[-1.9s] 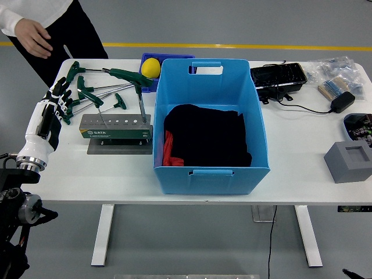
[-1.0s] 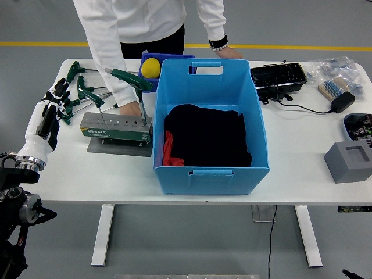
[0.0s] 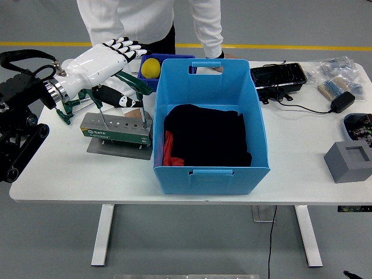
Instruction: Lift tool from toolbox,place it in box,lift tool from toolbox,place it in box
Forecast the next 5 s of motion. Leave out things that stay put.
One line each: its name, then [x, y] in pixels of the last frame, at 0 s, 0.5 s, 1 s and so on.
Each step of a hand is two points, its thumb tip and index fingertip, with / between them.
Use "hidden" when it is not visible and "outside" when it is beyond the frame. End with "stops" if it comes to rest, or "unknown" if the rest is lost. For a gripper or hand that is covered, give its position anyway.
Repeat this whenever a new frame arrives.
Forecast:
large green T-handle hex key: [138, 98] [138, 98] [138, 98] [138, 98] [138, 98] [139, 99] [140, 97] [141, 88] [144, 78] [153, 67] [171, 56]
left robot hand: [142, 105]/[150, 52] [142, 104]/[155, 58] [144, 106]/[147, 71] [148, 105]/[144, 77] [153, 105]/[142, 78] [156, 105]/[143, 79] [158, 100]/[145, 74] [160, 87]/[146, 60] [161, 71]/[150, 44] [171, 56]/[158, 29] [190, 46]/[177, 18]
right robot hand: [357, 278]/[344, 272] [357, 278]/[345, 269] [353, 278]/[346, 266] [351, 277]/[346, 264] [352, 277]/[346, 264] stops
human hand on the left: [146, 119]/[140, 126] [146, 119]/[140, 126] [146, 119]/[140, 126] [146, 119]/[140, 126] [146, 119]/[140, 126] [146, 119]/[140, 126] [146, 119]/[140, 126] [146, 117]/[140, 125] [146, 114]/[141, 122] [141, 103]/[137, 113] [126, 72]/[119, 82]
human hand on the right: [216, 69]/[234, 71] [216, 69]/[234, 71] [216, 69]/[234, 71] [216, 69]/[234, 71] [216, 69]/[234, 71] [216, 69]/[234, 71] [217, 69]/[234, 71] [225, 66]/[240, 68] [253, 58]/[261, 64] [244, 82]/[257, 90] [245, 81]/[257, 89]

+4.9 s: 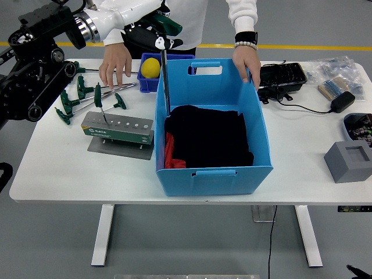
large green T-handle hex key: [163, 52] [202, 72] [211, 106] [198, 121] [202, 128] [204, 131] stops
left robot hand: [182, 42]/[169, 14] [222, 62]/[210, 33] [230, 100]/[222, 73] [215, 117]/[207, 93] [221, 121]/[219, 103] [232, 104]/[233, 83] [237, 75]/[233, 46] [184, 60]/[178, 33] [147, 71]/[136, 47] [129, 94]/[118, 71] [127, 121]/[127, 99]
right robot hand: [353, 278]/[348, 266] [353, 278]/[348, 267] [353, 274]/[348, 262] [353, 271]/[348, 259] [354, 268]/[349, 257] [355, 269]/[349, 257] [354, 275]/[348, 263] [357, 278]/[347, 269] stops
human hand on the left: [128, 76]/[120, 86] [118, 59]/[112, 65] [108, 41]/[102, 48] [111, 41]/[107, 46] [119, 60]/[110, 66] [127, 103]/[120, 110] [129, 113]/[123, 120] stops

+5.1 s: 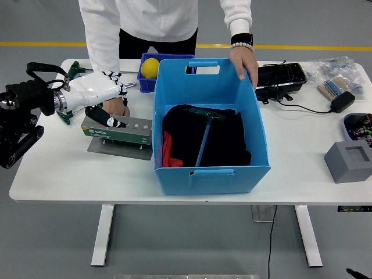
small green T-handle hex key: [99, 106] [99, 107] [100, 108] [100, 109] [99, 109] [99, 108] [100, 104] [101, 90] [104, 72] [130, 63] [165, 76]
left robot hand: [126, 126]/[126, 105] [112, 128]/[112, 108] [107, 131]/[105, 113] [108, 133]/[100, 116] [109, 132]/[96, 116] [113, 130]/[96, 114] [113, 125]/[96, 106] [114, 107]/[97, 88] [121, 83]/[98, 67] [148, 66]/[121, 50] [180, 69]/[151, 57]
human hand on the left: [129, 115]/[123, 120] [129, 116]/[123, 121] [129, 116]/[123, 121] [129, 116]/[123, 121] [128, 118]/[121, 123] [128, 120]/[121, 124] [128, 122]/[121, 126] [128, 122]/[119, 125] [123, 105]/[110, 115] [92, 46]/[80, 52] outside
human hand on the right: [242, 78]/[255, 89] [241, 78]/[255, 89] [241, 78]/[255, 89] [241, 78]/[255, 89] [241, 78]/[255, 89] [241, 78]/[255, 89] [241, 78]/[255, 89] [241, 78]/[255, 89] [241, 78]/[255, 89] [238, 65]/[253, 74] [172, 37]/[184, 43]

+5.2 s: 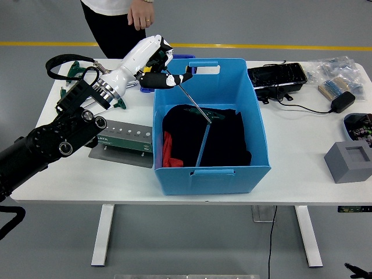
small green T-handle hex key: [177, 85] [200, 118] [212, 116] [212, 116] [209, 118] [208, 115] [208, 134] stops
left robot hand: [192, 75]/[160, 66] [209, 111]/[183, 102] [213, 121]/[191, 111] [217, 120]/[200, 111] [221, 124]/[214, 111] [228, 130]/[226, 108] [214, 156]/[218, 125] [215, 108]/[219, 72] [158, 75]/[152, 46] [103, 78]/[95, 69] [69, 80]/[76, 81]
right robot hand: [351, 277]/[345, 264] [351, 271]/[345, 260] [351, 271]/[345, 259] [352, 271]/[346, 259] [353, 275]/[347, 263] [355, 278]/[348, 267] [356, 278]/[348, 269] [356, 278]/[348, 269] [357, 278]/[347, 271] [357, 278]/[346, 274] outside
human hand on the right: [130, 24]/[138, 30] [105, 20]/[109, 24] outside outside outside outside outside outside outside outside outside

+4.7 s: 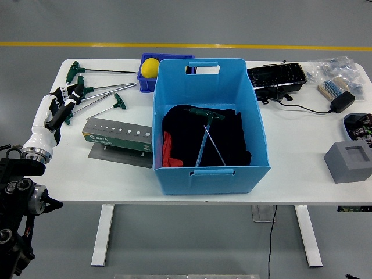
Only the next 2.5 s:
left robot hand: [82, 86]/[76, 87] [60, 76]/[77, 77] [52, 79]/[67, 79] [36, 80]/[49, 79] [26, 77]/[40, 76] [25, 77]/[38, 76]

